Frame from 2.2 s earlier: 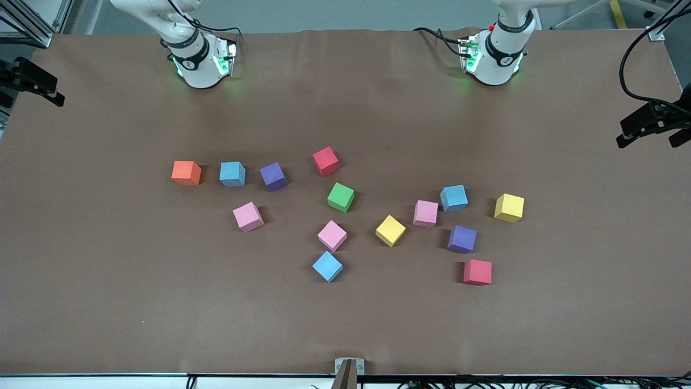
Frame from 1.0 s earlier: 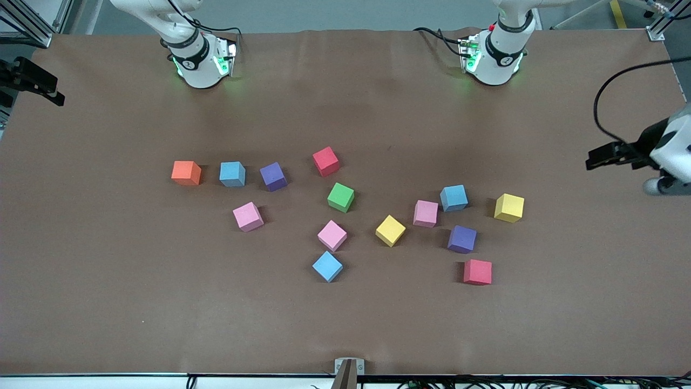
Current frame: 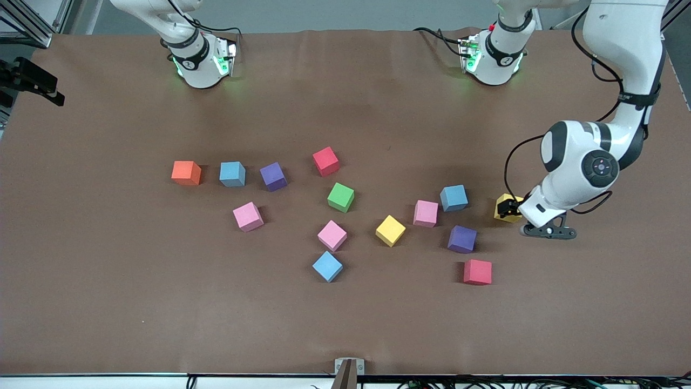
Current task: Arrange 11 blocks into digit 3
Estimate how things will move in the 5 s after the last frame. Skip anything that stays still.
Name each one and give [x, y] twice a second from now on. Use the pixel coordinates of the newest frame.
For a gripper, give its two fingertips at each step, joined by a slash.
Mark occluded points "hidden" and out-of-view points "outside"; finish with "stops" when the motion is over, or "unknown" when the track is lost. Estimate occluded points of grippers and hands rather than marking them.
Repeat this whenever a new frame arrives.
yellow cube: [509, 207] [509, 207] [509, 207] [498, 202] hidden hidden [369, 165] [363, 163] [355, 158] [352, 155] [351, 153]
robot's left gripper: [503, 216]/[533, 219] [500, 212]/[530, 216] [498, 208]/[521, 212] [497, 203]/[514, 206] [440, 175]/[458, 177] [378, 154]/[394, 155] [361, 164]/[377, 163] [356, 168]/[373, 168] [346, 155]/[362, 155] stops
robot's right gripper: [13, 103]/[62, 102] [12, 103]/[60, 102] [13, 102]/[61, 101] [14, 103]/[62, 101] [15, 103]/[63, 101] [14, 103]/[62, 101] [36, 133]/[80, 132] [73, 153]/[108, 165] [126, 156]/[154, 178] [173, 164]/[193, 190] [203, 167]/[217, 194]

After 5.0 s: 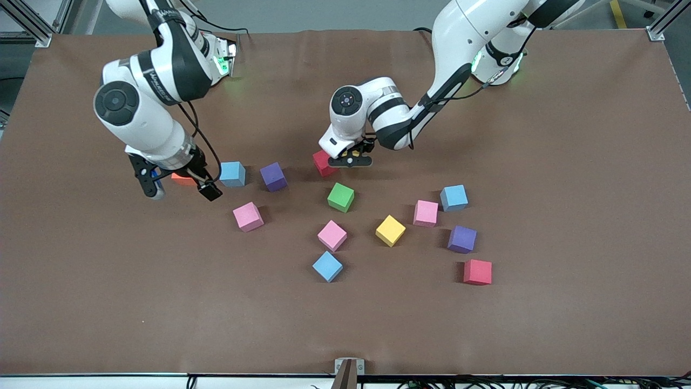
yellow cube: [390, 230] [390, 230] [390, 230] [390, 230] [390, 230] [390, 230] [390, 230] [390, 230] [393, 230] [395, 216] [386, 178]
robot's left gripper: [344, 154]/[359, 153] [337, 154]/[364, 154] [354, 174]/[384, 172] [379, 202]/[408, 195] [391, 227]/[407, 203] [396, 238]/[408, 211] [391, 243]/[402, 218] [387, 242]/[399, 217] [389, 238]/[397, 222] [395, 225]/[396, 208] [386, 188]/[385, 171]
robot's right gripper: [203, 167]/[217, 194] [215, 168]/[229, 194] [231, 165]/[244, 191] [280, 163]/[292, 187] [298, 158]/[312, 180] [309, 151]/[323, 173] [315, 148]/[328, 170] [318, 149]/[328, 168] [319, 153]/[324, 167] [321, 153]/[322, 166] [325, 148]/[326, 161]

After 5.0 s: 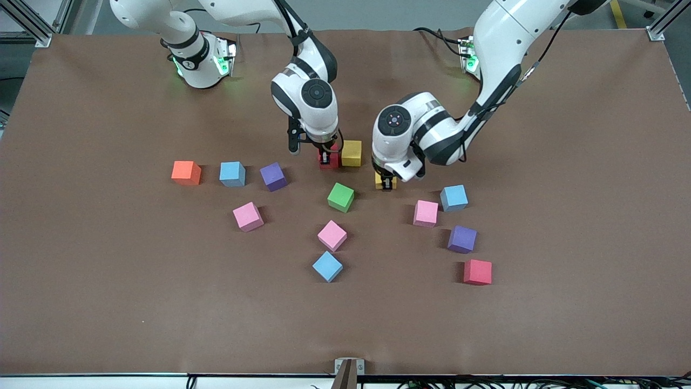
yellow cube: [385, 177] [372, 159] stops
robot's left gripper: [386, 187]/[385, 171] [372, 169]/[372, 153] [368, 163]/[368, 148] [369, 168]/[371, 144] [371, 169]/[373, 145] [382, 175]/[383, 148] [414, 207]/[416, 177] [447, 228]/[450, 199] [437, 226]/[441, 198] [429, 227]/[433, 199] [425, 226]/[430, 199]
robot's right gripper: [325, 147]/[326, 161] [328, 144]/[329, 158] [328, 145]/[329, 158] [328, 143]/[329, 158] [328, 136]/[330, 161] [317, 129]/[321, 156] [267, 157]/[276, 184] [251, 163]/[265, 186] [257, 163]/[271, 185] [266, 163]/[279, 184] [268, 165]/[278, 183]

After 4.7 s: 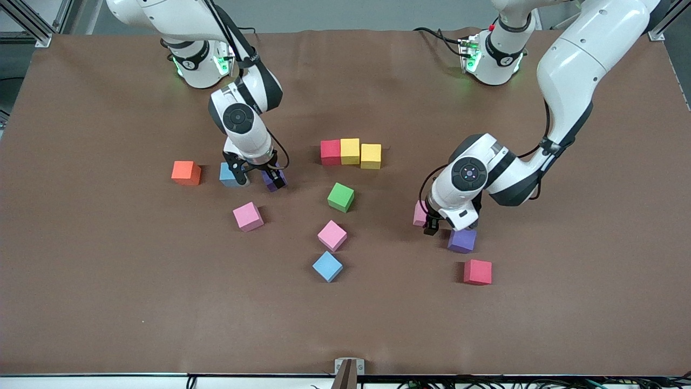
purple cube: [273, 176] [273, 176] [273, 176] [273, 179] [292, 175] [307, 173] [320, 173] [327, 171] stops
pink cube: [425, 213] [425, 213] [426, 215] [433, 229] stops
robot's left gripper: [427, 227]/[431, 199] [424, 227]/[429, 200] [425, 224]/[428, 206] [434, 237]/[435, 220] stops
robot's right gripper: [267, 163]/[279, 184] [267, 166]/[277, 183] [267, 166]/[276, 184] [269, 173]/[276, 187] [290, 169]/[304, 177] [299, 176]/[317, 176] [311, 177]/[328, 177] [318, 171]/[335, 172] stops

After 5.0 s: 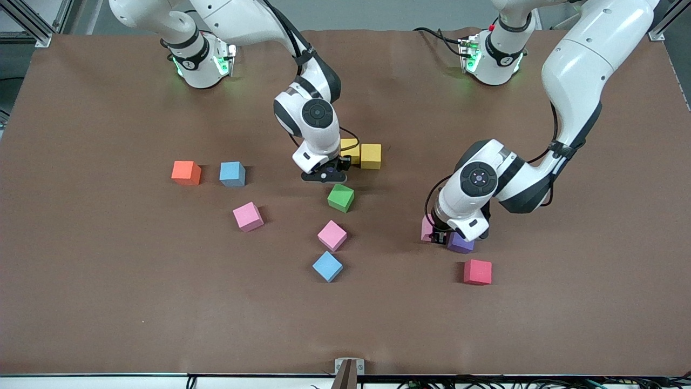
robot's right gripper: [321, 171]/[338, 172] [321, 171]/[338, 172] [322, 171]/[339, 171] [322, 171]/[339, 171] [319, 173]/[341, 173] [318, 171]/[348, 173] [286, 185]/[317, 192] [305, 190]/[333, 201] [324, 194]/[349, 207] [329, 191]/[355, 203] [333, 193]/[351, 202]

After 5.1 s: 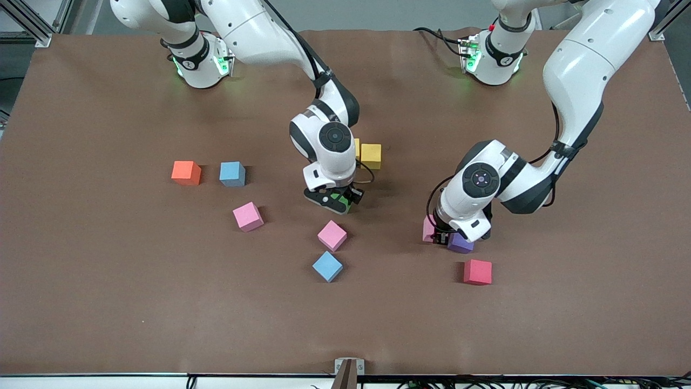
pink cube: [434, 230] [434, 230] [433, 229] [421, 225] [406, 218] stops
robot's left gripper: [435, 237]/[436, 220] [435, 237]/[436, 220] [433, 237]/[435, 220] [422, 233]/[423, 216] [407, 226]/[407, 209] [401, 223]/[401, 206] stops
robot's right gripper: [333, 195]/[350, 202] [330, 200]/[347, 202] [327, 200]/[344, 200] [320, 195]/[337, 196] [320, 194]/[338, 195] [321, 194]/[338, 194] [322, 190]/[339, 191] stops

